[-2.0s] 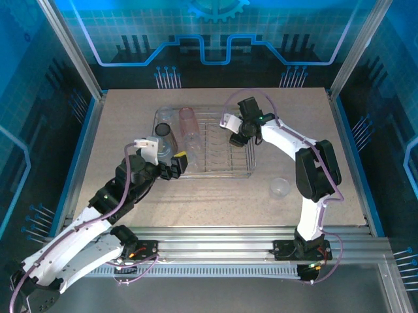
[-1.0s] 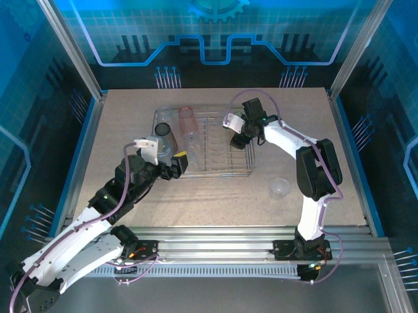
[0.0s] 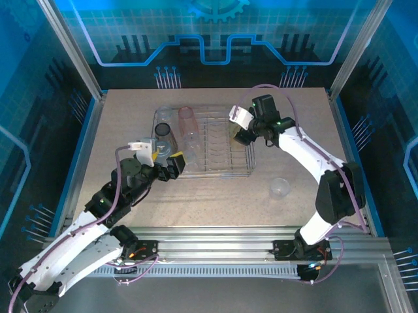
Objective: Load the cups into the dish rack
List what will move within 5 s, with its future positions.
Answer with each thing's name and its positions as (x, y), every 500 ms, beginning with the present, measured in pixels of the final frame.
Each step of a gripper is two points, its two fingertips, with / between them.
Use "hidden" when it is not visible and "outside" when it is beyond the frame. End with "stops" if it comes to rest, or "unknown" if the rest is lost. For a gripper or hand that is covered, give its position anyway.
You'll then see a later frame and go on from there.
clear frosted plastic cup: (279, 188) (279, 188) (279, 188) (279, 188) (279, 188) (278, 188) (276, 184) (271, 178) (249, 154) (232, 138) (226, 130)
robot's left gripper: (159, 149)/(181, 153) (170, 149)/(192, 151) (228, 160)/(247, 170) (262, 182)/(276, 189) (263, 185)/(277, 192) (266, 183)/(276, 187) (268, 183)/(270, 183) (270, 180)/(271, 181) (244, 150)/(245, 150) (225, 135)/(226, 135) (223, 128)/(223, 128)
robot's right gripper: (237, 134)/(246, 118) (250, 127)/(269, 108) (290, 128)/(318, 123) (292, 142)/(319, 141) (297, 149)/(325, 148) (301, 150)/(329, 152) (299, 151)/(327, 152) (299, 151)/(326, 152) (294, 141)/(319, 144) (276, 127)/(293, 131) (246, 123)/(255, 125)

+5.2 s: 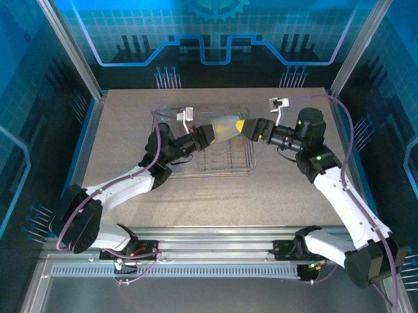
clear frosted plastic cup: (226, 128) (227, 128) (227, 128) (227, 128) (227, 128) (232, 128) (243, 133) (244, 142) (238, 149) stops
robot's left gripper: (223, 127)/(223, 127) (224, 128)/(224, 128) (224, 129)/(224, 128) (225, 127)/(225, 127) (225, 126)/(225, 126) (222, 137)/(225, 131) (205, 142)/(216, 141) (169, 142)/(188, 149) (151, 146)/(172, 150) (144, 148)/(166, 151) (145, 149)/(167, 151)
robot's right gripper: (238, 123)/(247, 124) (232, 120)/(240, 121) (228, 120)/(234, 121) (225, 120)/(230, 123) (226, 118)/(229, 120) (232, 118)/(240, 118) (243, 126)/(255, 122) (239, 137)/(250, 128) (233, 146)/(241, 136) (232, 152)/(239, 141) (232, 155)/(239, 144)

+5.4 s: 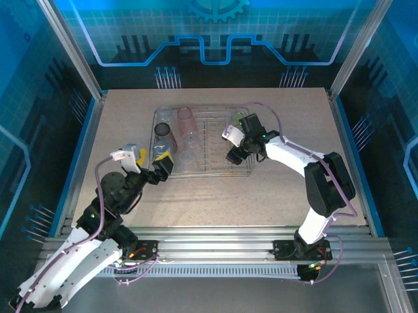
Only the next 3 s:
robot's left gripper: (146, 150)/(168, 152) (131, 150)/(158, 147) (98, 143)/(125, 135) (103, 158)/(125, 148) (121, 155)/(140, 148) (123, 148)/(143, 143) (134, 139)/(154, 139)
robot's right gripper: (230, 155)/(240, 139) (232, 151)/(244, 134) (257, 138)/(278, 124) (286, 138)/(309, 139) (279, 144)/(301, 145) (272, 142)/(293, 140) (272, 147)/(293, 145)

